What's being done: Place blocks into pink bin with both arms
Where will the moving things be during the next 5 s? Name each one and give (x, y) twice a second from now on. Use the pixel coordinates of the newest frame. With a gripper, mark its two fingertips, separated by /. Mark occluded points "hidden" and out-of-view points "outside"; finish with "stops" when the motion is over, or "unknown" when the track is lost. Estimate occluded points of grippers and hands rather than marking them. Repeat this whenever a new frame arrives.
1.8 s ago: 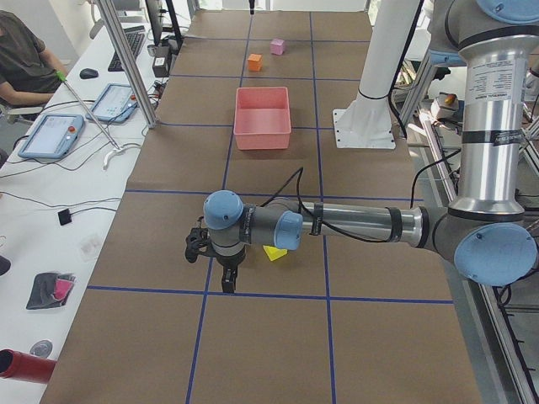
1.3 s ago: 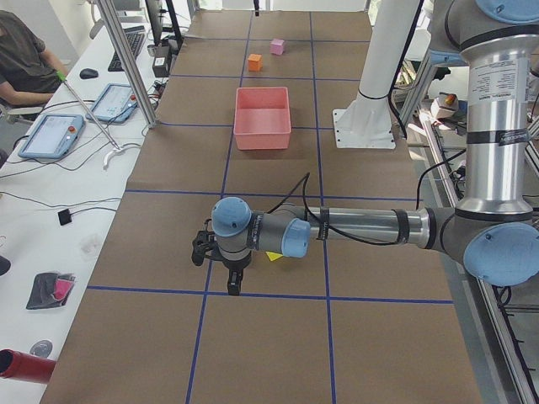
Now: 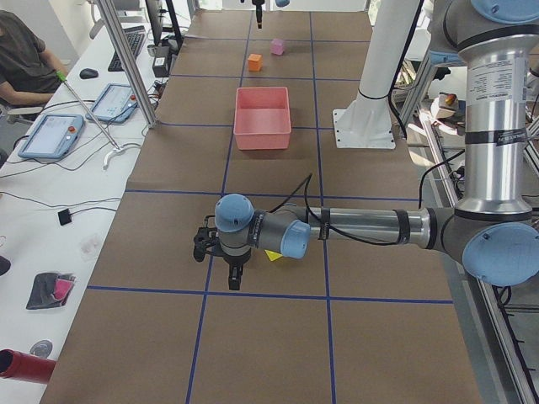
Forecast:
yellow block: (275, 248) (275, 248) (275, 248) (275, 248) (275, 248) (275, 248) (275, 248) (275, 248) (275, 247) (270, 210) (264, 166)
pink block: (277, 47) (277, 47) (276, 48) (274, 48) (272, 49) (264, 49) (249, 47) (253, 64) (261, 85) (263, 94) (264, 101)
robot's left gripper: (236, 284)/(240, 255) (236, 276)/(239, 248) (235, 275)/(239, 248) (234, 275)/(238, 247) (239, 265)/(244, 240) (254, 257)/(253, 234) (270, 256)/(264, 234) (277, 258)/(271, 237) (278, 253)/(273, 238) (267, 212)/(263, 200) (250, 138)/(245, 128)
robot's right gripper: (261, 30)/(261, 23) (269, 38)/(272, 31) (274, 44)/(277, 37) (276, 49)/(280, 41) (275, 50)/(278, 45) (262, 50)/(265, 46) (246, 47)/(250, 43) (252, 63)/(256, 59) (261, 86)/(265, 81) (265, 101)/(269, 96) (263, 100)/(270, 93)

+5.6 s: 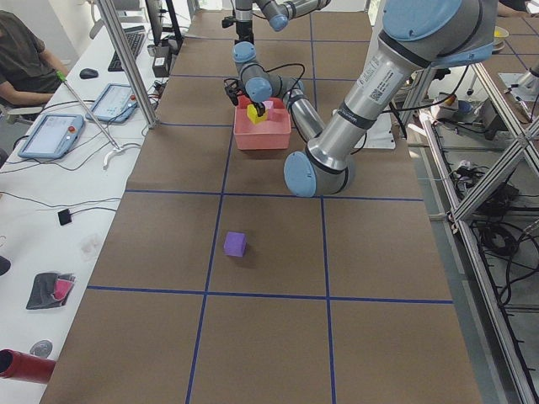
yellow block: (257, 114) (259, 117) (262, 121) stops
robot's left gripper: (261, 116)/(256, 108) (265, 123)/(261, 115) (266, 123)/(262, 116) (267, 124)/(261, 114) (267, 124)/(259, 111) (266, 122)/(259, 109) (257, 107)/(250, 92) (244, 104)/(236, 87) (242, 108)/(234, 91) (241, 108)/(234, 91) (237, 110)/(230, 92)

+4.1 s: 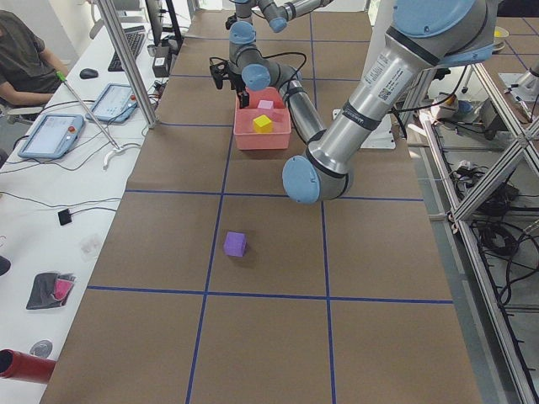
purple block: (235, 244) (235, 244) (235, 244) (235, 244) (235, 244) (235, 244) (235, 244) (235, 244) (235, 244) (233, 236) (231, 226)
orange block: hidden hidden hidden hidden hidden (242, 69) (261, 89) (274, 101) (281, 106) (282, 110) (282, 114)
robot's left gripper: (242, 108)/(234, 91) (241, 108)/(234, 91) (235, 111)/(229, 93) (221, 141)/(219, 122) (215, 195)/(223, 177) (217, 244)/(229, 223) (222, 264)/(233, 242) (224, 260)/(233, 237) (234, 252)/(241, 231) stops
robot's right gripper: (247, 59)/(251, 54) (247, 63)/(255, 54) (248, 69)/(257, 61) (249, 71)/(257, 63) (244, 72)/(250, 67) (237, 68)/(244, 64) (259, 89)/(266, 84) (278, 107)/(283, 101) (282, 110)/(287, 104) (280, 110)/(288, 100) (277, 106)/(285, 97)

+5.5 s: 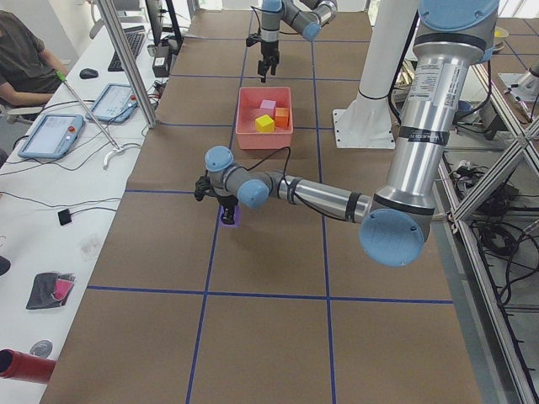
purple block: (229, 216) (252, 142) (265, 129) (278, 124) (279, 127) (279, 131) (280, 134) hidden hidden hidden (280, 134)
robot's left gripper: (232, 222)/(236, 209) (253, 149)/(252, 136) (279, 122)/(277, 112) (282, 128)/(280, 119) (280, 131)/(278, 122) (279, 130)/(277, 118) (271, 119)/(268, 103) (247, 152)/(250, 134) (221, 214)/(231, 192) (215, 254)/(224, 227) (217, 266)/(224, 238)
robot's right gripper: (264, 83)/(272, 76) (255, 60)/(261, 52) (254, 54)/(259, 45) (253, 56)/(257, 47) (252, 57)/(257, 48) (252, 57)/(257, 48) (250, 53)/(254, 45) (250, 36)/(253, 28) (253, 18)/(256, 12) (260, 6)/(261, 0) (259, 6)/outside

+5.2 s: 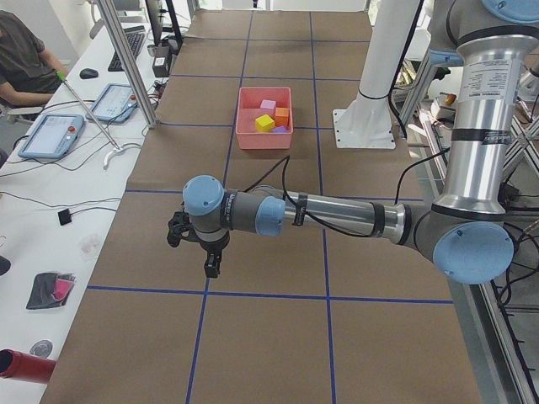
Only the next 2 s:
robot's left gripper: (216, 272)/(223, 243) (217, 283)/(223, 254) (221, 289)/(226, 260) (228, 295)/(232, 266) (227, 293)/(231, 263)

